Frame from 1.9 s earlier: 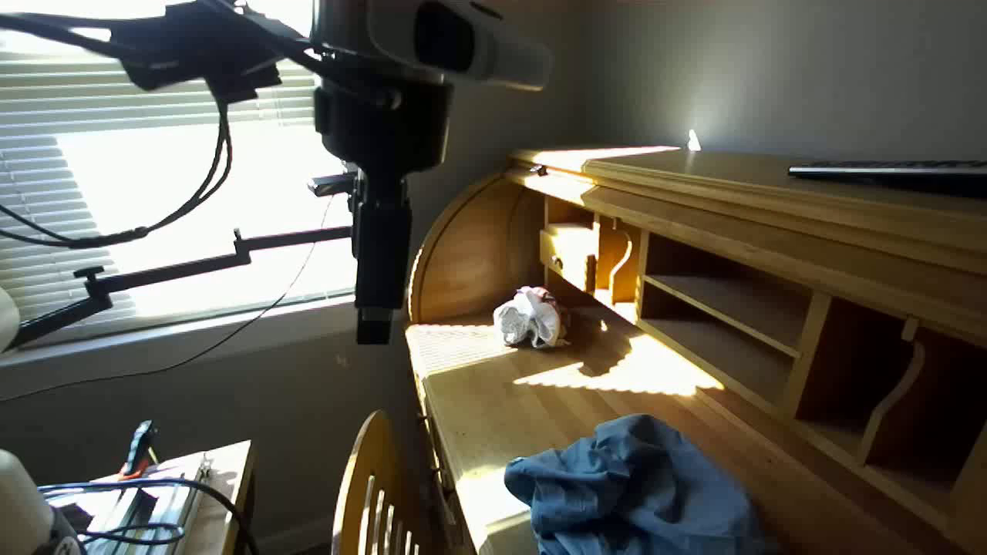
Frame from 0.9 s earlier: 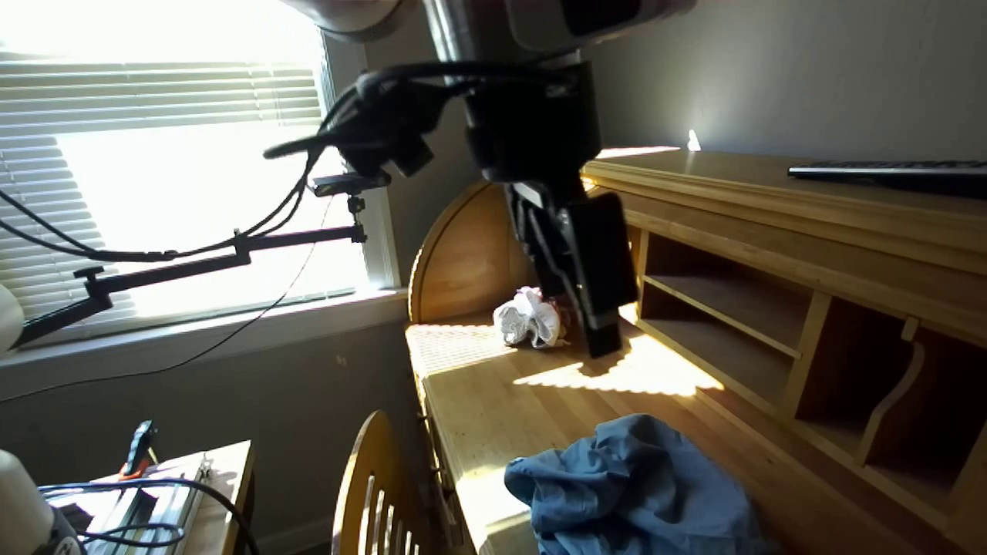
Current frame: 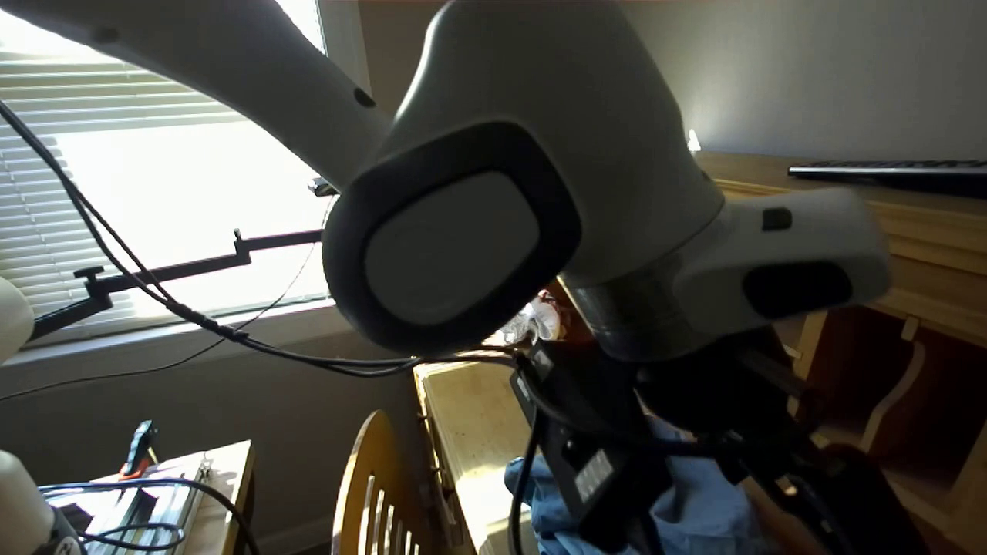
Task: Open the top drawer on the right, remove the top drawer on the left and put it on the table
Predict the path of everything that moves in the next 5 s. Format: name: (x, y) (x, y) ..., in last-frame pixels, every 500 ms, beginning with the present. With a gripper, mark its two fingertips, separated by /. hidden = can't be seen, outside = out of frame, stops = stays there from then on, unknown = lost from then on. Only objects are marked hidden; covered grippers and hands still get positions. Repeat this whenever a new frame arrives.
gripper: outside/(745, 480) outside/(767, 512) outside/(845, 535) outside outside outside outside outside outside outside outside

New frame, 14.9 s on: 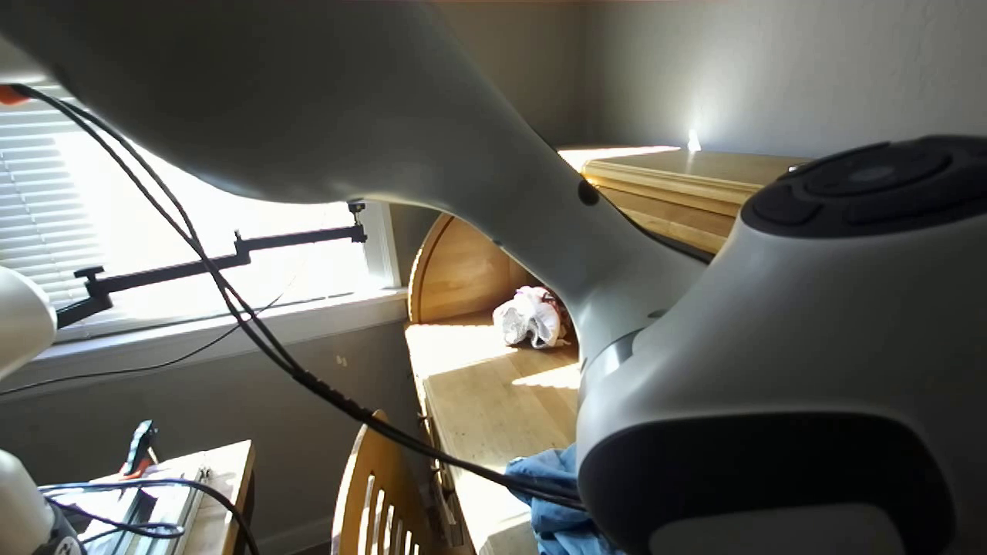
gripper: outside outside outside outside outside outside outside outside outside outside/(726, 472) (766, 438)/(687, 386)

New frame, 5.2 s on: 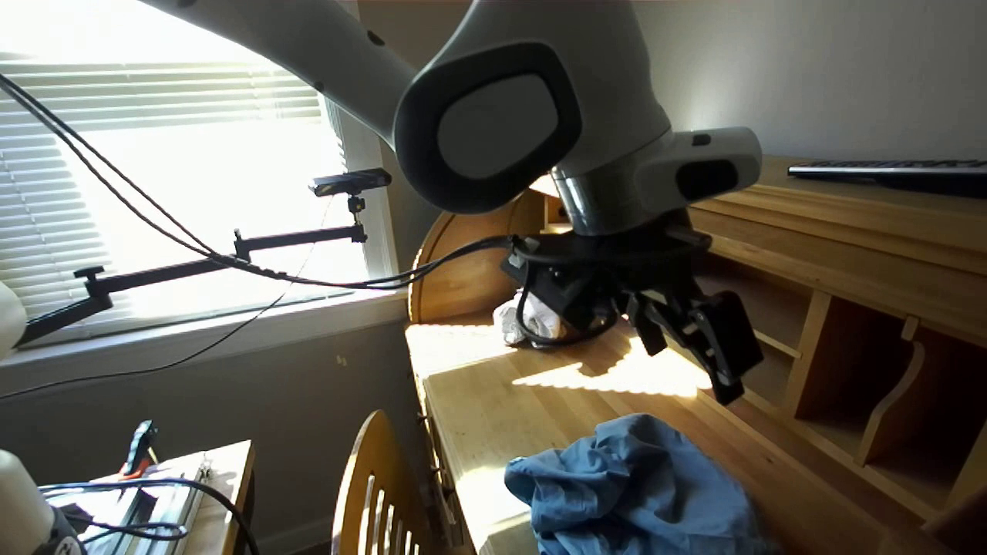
gripper: (730, 397)/(661, 354) (675, 335)/(630, 301) (666, 326)/(623, 293) (632, 284)/(598, 257) (572, 234)/(545, 215) (546, 248)/(521, 230) (545, 253)/(521, 236) (532, 242)/(511, 228) (535, 246)/(514, 236) (549, 248)/(526, 240) (561, 255)/(538, 247)

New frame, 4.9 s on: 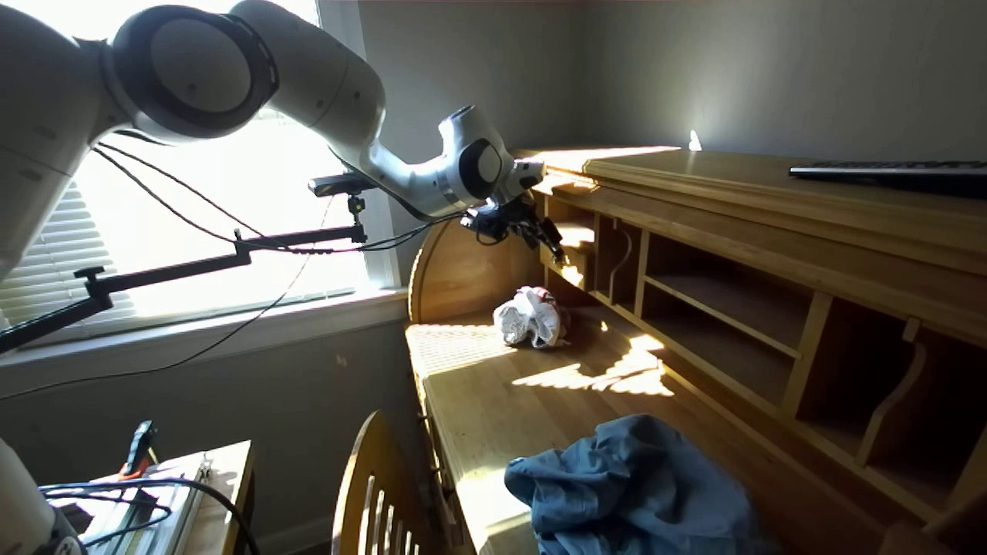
gripper: (559, 254)/(536, 246) (564, 255)/(542, 247) (563, 259)/(542, 248) (561, 263)/(548, 256) (558, 262)/(552, 258) (556, 262)/(551, 258) (555, 261)/(550, 258) (549, 262)/(544, 258) (540, 264)/(536, 261) stops

